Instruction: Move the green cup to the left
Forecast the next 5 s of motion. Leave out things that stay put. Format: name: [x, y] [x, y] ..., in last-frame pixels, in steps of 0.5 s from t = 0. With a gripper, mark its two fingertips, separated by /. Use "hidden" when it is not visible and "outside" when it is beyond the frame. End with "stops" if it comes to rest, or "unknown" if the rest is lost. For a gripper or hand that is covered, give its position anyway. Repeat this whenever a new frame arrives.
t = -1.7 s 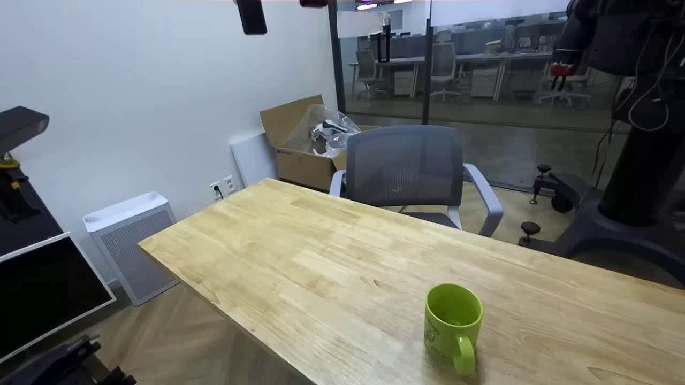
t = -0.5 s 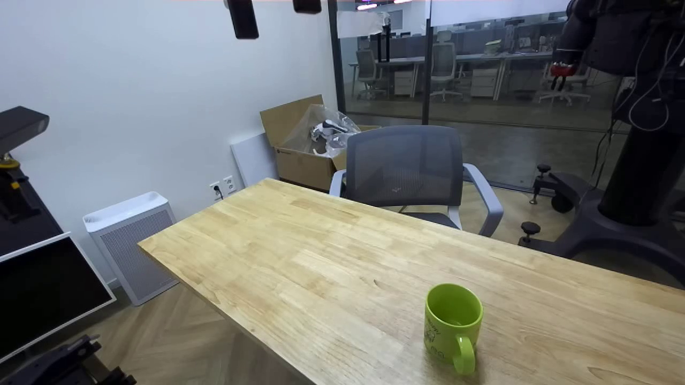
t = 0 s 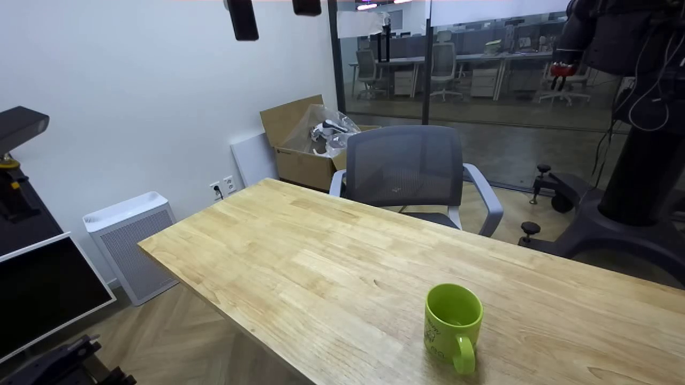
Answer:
gripper: [309, 13]/[252, 37] [310, 14]/[253, 38] [384, 46]/[319, 59] [451, 122]/[382, 113] [440, 170]/[380, 153] [433, 198]/[379, 181] [436, 213]/[381, 195] [436, 212]/[381, 194] [436, 213]/[382, 195] [439, 245]/[389, 222] [439, 292]/[392, 261]

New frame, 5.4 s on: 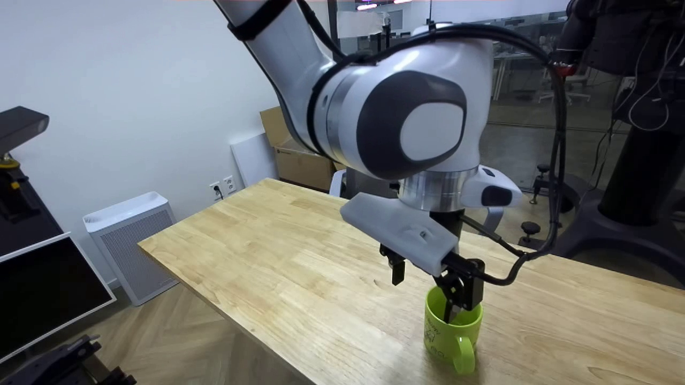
green cup: [453, 327] [453, 327] [453, 327] [453, 327] [454, 329] [460, 320] [459, 304] [428, 292] [396, 289] [382, 288] [381, 289]
gripper: [448, 317]/[400, 283] [459, 317]/[411, 286] [453, 305]/[407, 278] [451, 301]/[409, 278] [446, 304]/[426, 292] [441, 306]/[436, 303] [443, 281]/[438, 278] [407, 274]/[403, 272] [375, 273]/[372, 271] [366, 272]/[363, 270] [370, 276]/[362, 272]

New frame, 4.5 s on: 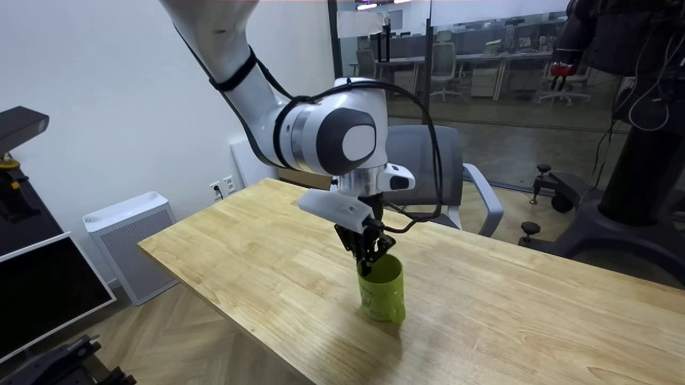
gripper: [366, 272]/[363, 270] [371, 276]/[361, 271] [389, 270]/[360, 258] [403, 223]/[365, 212] [396, 241]/[359, 228] [386, 261]/[352, 246] [381, 284]/[347, 267] [381, 293]/[347, 277] [377, 295]/[340, 281] [378, 273]/[341, 262] [381, 265]/[341, 256]

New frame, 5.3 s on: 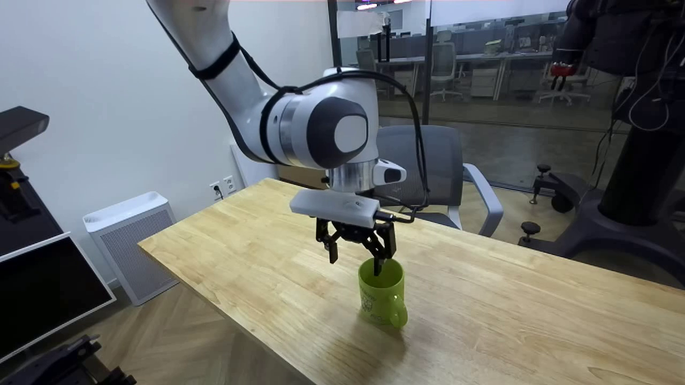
green cup: [382, 292] [382, 292] [383, 293] [383, 296] [366, 283] [337, 271] [323, 267] [324, 276] [326, 278] [332, 276] [332, 276]
gripper: [376, 272]/[336, 261] [371, 289]/[338, 277] [370, 291]/[357, 286] [369, 282]/[365, 280] [351, 271]/[347, 269] [323, 260]/[319, 259] [307, 255]/[303, 254] [310, 265]/[307, 264] [325, 267]/[308, 261] [346, 259]/[314, 248] [357, 214]/[325, 209]

